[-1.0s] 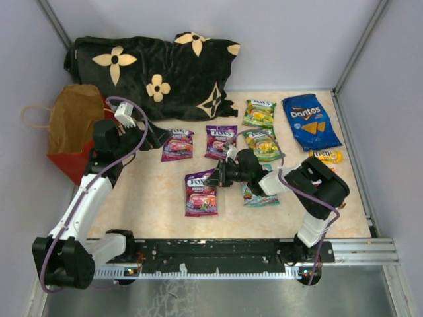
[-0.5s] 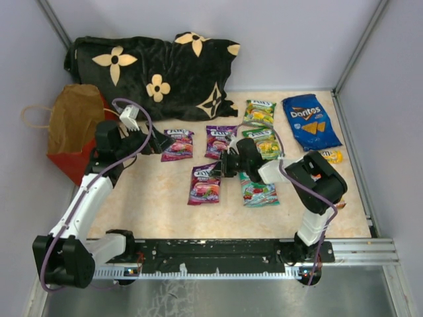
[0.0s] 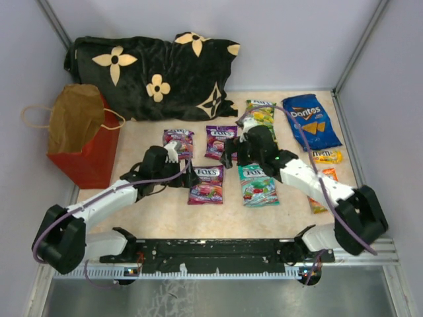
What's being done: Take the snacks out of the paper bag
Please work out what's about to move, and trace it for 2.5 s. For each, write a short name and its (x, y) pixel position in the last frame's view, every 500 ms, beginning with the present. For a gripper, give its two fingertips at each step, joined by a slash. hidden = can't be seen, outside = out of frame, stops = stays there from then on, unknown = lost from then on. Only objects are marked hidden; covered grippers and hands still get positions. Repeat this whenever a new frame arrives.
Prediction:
robot's left gripper: (184, 179)/(200, 180) (183, 184)/(202, 187) (190, 182)/(208, 185) (193, 184)/(212, 187) (201, 149)/(221, 156) (152, 121)/(173, 123)
robot's right gripper: (221, 160)/(239, 154) (245, 182)/(263, 179) (249, 180)/(269, 179) (256, 184)/(276, 184) (247, 152)/(270, 151) (251, 147)/(275, 145)

